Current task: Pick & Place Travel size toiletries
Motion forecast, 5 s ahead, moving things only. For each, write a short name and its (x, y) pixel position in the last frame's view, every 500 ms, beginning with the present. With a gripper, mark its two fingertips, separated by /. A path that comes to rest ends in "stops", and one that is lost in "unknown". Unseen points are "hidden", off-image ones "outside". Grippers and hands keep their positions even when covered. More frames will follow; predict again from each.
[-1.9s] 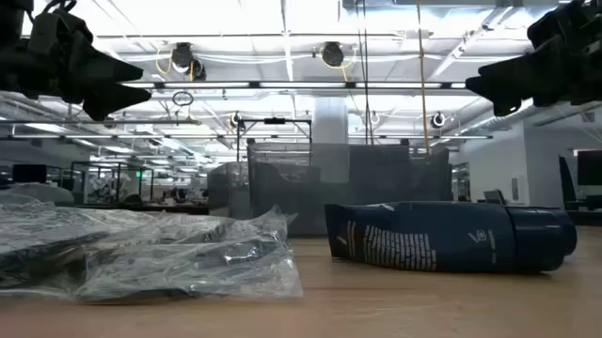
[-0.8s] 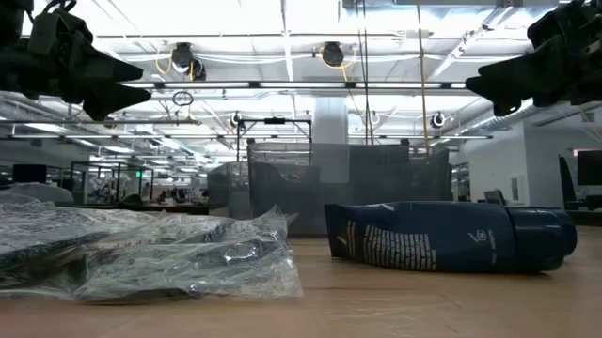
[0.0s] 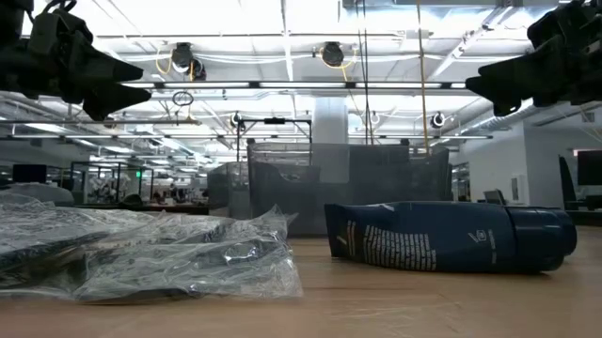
robot's right gripper: (482, 80)/(470, 87) (482, 80)/(470, 87) (482, 80)/(470, 87) (482, 79)/(470, 87) (482, 79)/(470, 87) (482, 79)/(470, 87) (481, 67)/(469, 76) (480, 46)/(468, 66) (475, 53)/(465, 72) outside/(475, 14) (573, 88)/(550, 108)

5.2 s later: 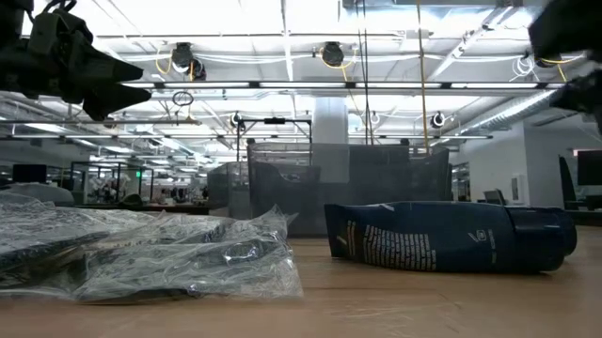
white tube with red cap: hidden hidden hidden hidden (559, 114) (515, 101) (456, 85) (400, 61) (367, 75) (354, 91) (345, 105)
robot's right gripper: outside/(600, 154) outside outside outside (585, 135)/(581, 136) (503, 110)/(499, 112) (452, 98)/(449, 99) (392, 63)/(391, 64) (364, 77)/(364, 77) (360, 85)/(360, 85) (353, 79)/(354, 79)

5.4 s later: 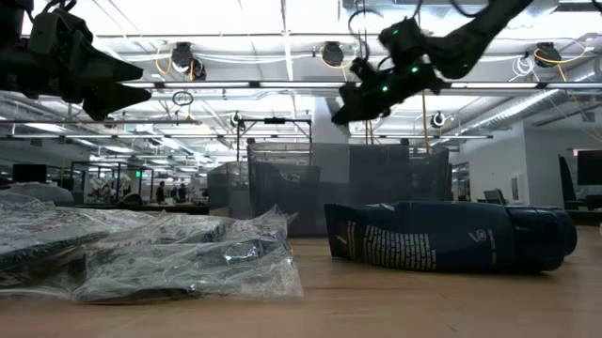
white tube with red cap: (338, 115) (323, 137) (326, 159) (331, 168) (331, 169) (331, 169) hidden hidden hidden hidden hidden
robot's right gripper: (341, 110)/(342, 110) (322, 131)/(323, 131) (327, 147)/(328, 147) (333, 154)/(334, 155) (333, 155)/(335, 155) (333, 154)/(335, 155) (330, 154)/(337, 155) (348, 132)/(352, 134) (413, 57)/(412, 66) (497, 21)/(481, 44) (584, 140)/(549, 154)

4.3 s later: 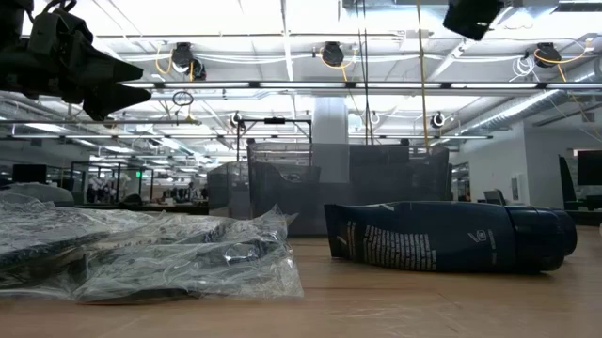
white wrapped toiletry: hidden hidden hidden (588, 223) (564, 223) (540, 223) stops
robot's right gripper: (464, 11)/(455, 30) (559, 104)/(529, 122) (597, 153)/(552, 175) outside/(561, 215) (562, 226)/(529, 220) (523, 220)/(510, 219) (512, 218)/(502, 217) (508, 217)/(501, 216) stops

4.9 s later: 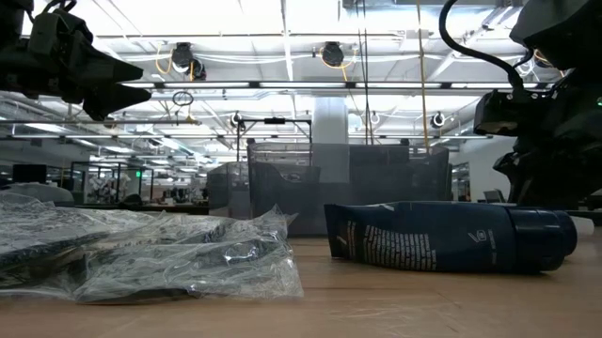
white wrapped toiletry: (544, 222) (535, 220) (530, 220) (515, 197) (480, 142) (444, 86) (409, 57) (372, 84) (340, 102) (323, 129) (327, 159)
robot's right gripper: (505, 216)/(502, 216) (506, 216)/(501, 215) (506, 217)/(501, 215) (502, 205)/(496, 203) (475, 124)/(469, 125) (428, 43)/(424, 46) (402, 55)/(400, 57) (368, 75)/(370, 76) (334, 91)/(336, 91) (320, 122)/(322, 122) (331, 152)/(333, 152)

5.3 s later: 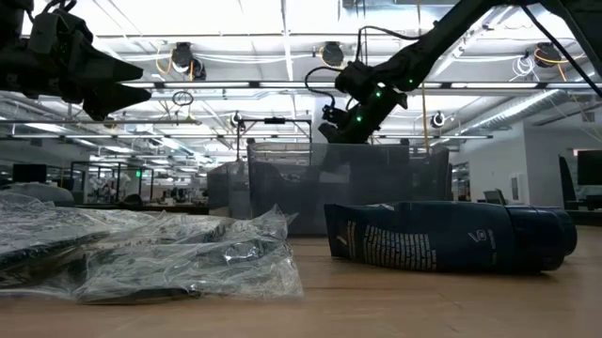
robot's right gripper: (333, 157)/(335, 157) (337, 165)/(340, 165) (337, 165)/(339, 165) (336, 165)/(341, 165) (330, 137)/(334, 139) (354, 66)/(355, 72) (430, 16)/(420, 32) outside outside outside outside

